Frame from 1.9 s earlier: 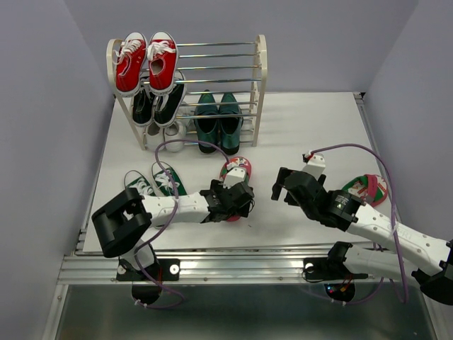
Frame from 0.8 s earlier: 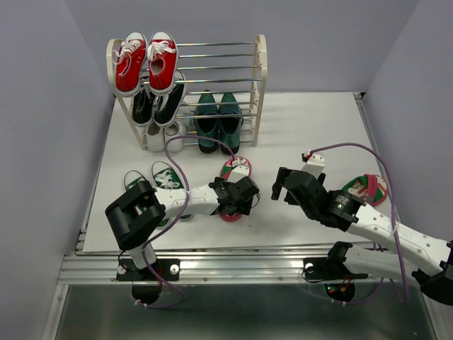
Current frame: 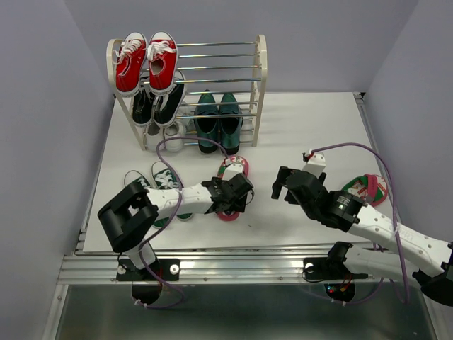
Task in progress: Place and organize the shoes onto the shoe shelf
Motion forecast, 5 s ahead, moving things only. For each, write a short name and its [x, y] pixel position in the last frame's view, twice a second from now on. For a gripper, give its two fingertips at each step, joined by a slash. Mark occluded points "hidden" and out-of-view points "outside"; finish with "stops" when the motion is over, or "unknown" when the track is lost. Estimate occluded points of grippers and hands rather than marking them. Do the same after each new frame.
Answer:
pink and green patterned sandal: [232, 188] [226, 187] [224, 188] [224, 193] [228, 206] [233, 215] [233, 216] [233, 216] [231, 215] stops
robot's left gripper: [220, 200]/[239, 204] [210, 196]/[231, 199] [208, 195]/[229, 197] [209, 192]/[231, 194] [214, 203]/[235, 206] [218, 226]/[242, 231] [215, 228]/[238, 234] [212, 226]/[236, 232] [202, 215]/[225, 217] [212, 215]/[223, 216] [215, 212]/[215, 212]

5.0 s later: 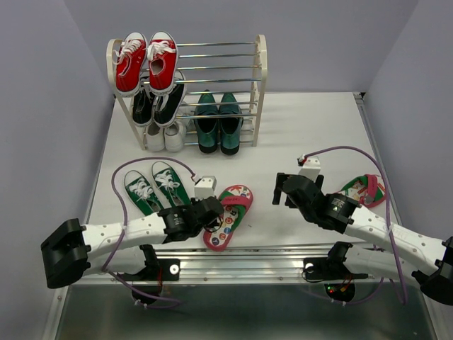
pink and green patterned sandal: [229, 217] [225, 191] [217, 157] [210, 131] [208, 118] [208, 109] [209, 99] [208, 94] stops
robot's left gripper: [216, 213]/[216, 213] [211, 192]/[211, 192] [206, 164]/[206, 164] [197, 135]/[197, 135] [197, 120]/[197, 120] [196, 110]/[196, 110] [198, 101]/[198, 101] [196, 96]/[196, 96] [195, 93]/[195, 93] [195, 92]/[195, 92] [189, 94]/[195, 92]
robot's right gripper: [275, 190]/[301, 191] [276, 187]/[301, 188] [273, 184]/[299, 184] [273, 182]/[299, 182] stops

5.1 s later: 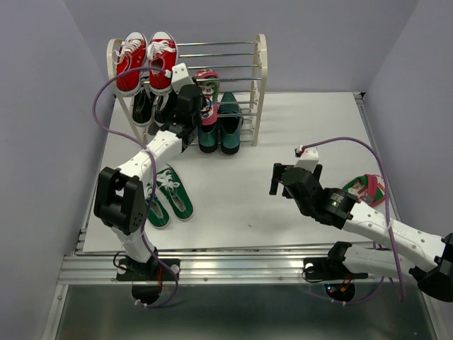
pink and green patterned sandal: [357, 195] [357, 195] [357, 195] [357, 195] [357, 195] [357, 195] [357, 195] [333, 178] [275, 178] [258, 171] [248, 152]
robot's left gripper: [188, 95]/[197, 91] [186, 96]/[201, 90] [183, 99]/[199, 92] [197, 133]/[220, 127] [217, 172]/[239, 171] [214, 176]/[236, 174] [211, 180]/[233, 178] [200, 184]/[222, 180] [196, 185]/[218, 180] [191, 187]/[213, 181] [186, 189]/[208, 183]
robot's right gripper: [273, 179]/[299, 179] [272, 179]/[299, 179] [274, 182]/[300, 184] [303, 184]/[326, 196] [342, 186]/[360, 206] [354, 196]/[370, 216] [362, 202]/[362, 202] [343, 182]/[344, 183] [287, 174]/[288, 174] [266, 173]/[267, 173] [265, 145]/[266, 145]

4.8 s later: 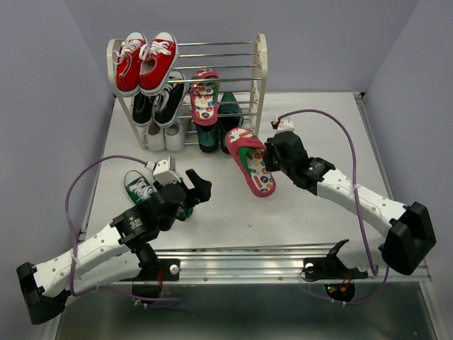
pink and green patterned sandal: [251, 161] [245, 138] [241, 118] [238, 108] [233, 103] [233, 99] [232, 95] [232, 92] stops
robot's left gripper: [188, 188]/[210, 182] [185, 189]/[206, 183] [182, 188]/[203, 181] stops
robot's right gripper: [264, 157]/[265, 157] [260, 128]/[262, 129] [255, 117]/[256, 117] [250, 108]/[252, 109] [246, 102]/[247, 102] [244, 97]/[245, 97] [246, 90]/[247, 91] [244, 89]/[245, 89] [243, 87]/[245, 88] [237, 82]/[252, 90] [231, 92]/[252, 99]

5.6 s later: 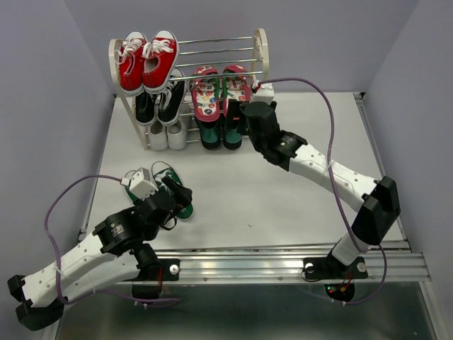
green sneaker with white laces: [172, 190] [172, 190] [172, 190] [175, 191] [217, 170] [241, 147] [228, 87] [235, 50] [240, 41] [239, 46] [239, 46]
robot's left gripper: [171, 204]/[190, 191] [157, 211]/[175, 194] [156, 212]/[174, 195] [159, 209]/[176, 192] [170, 201]/[188, 185] [177, 192]/[197, 178] [175, 187]/[195, 173] [173, 192]/[193, 179] [171, 193]/[191, 180] [169, 201]/[188, 186] [160, 209]/[177, 191]
robot's right gripper: [225, 117]/[251, 117] [186, 228]/[202, 209] [175, 214]/[189, 201] [184, 204]/[185, 203] [238, 187]/[239, 186] [256, 165]/[258, 164] [237, 112]/[239, 111] [241, 59]/[243, 59] [245, 52]/[247, 52] [233, 50]/[257, 47] [250, 63]/[280, 57]

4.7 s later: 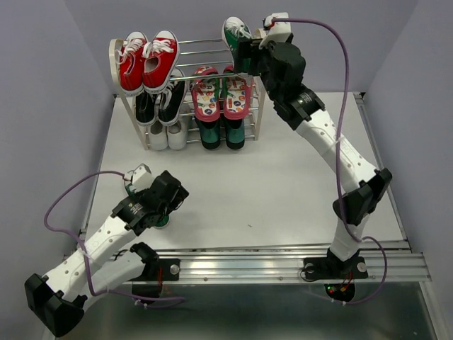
green sneaker with white laces: [147, 199] [147, 199] [163, 198] [188, 198] [241, 203] [241, 209] [241, 209] [241, 209] [241, 209] [242, 203] [244, 186]
robot's left gripper: [164, 207]/[183, 191] [155, 212]/[172, 194] [164, 195]/[164, 195] [201, 194]/[201, 194] [248, 206]/[248, 206] [233, 213]/[255, 222] [231, 235]/[254, 241] [231, 233]/[254, 236] [235, 231]/[248, 232] [240, 231]/[240, 231] [240, 212]/[240, 212]
robot's right gripper: [234, 50]/[264, 46] [258, 81]/[287, 75] [276, 94]/[306, 93] [289, 102]/[317, 104] [292, 111]/[319, 116] [296, 122]/[323, 127] [294, 130]/[320, 136] [297, 133]/[324, 139] [298, 138]/[324, 143] [300, 140]/[326, 146] [304, 149]/[330, 156]

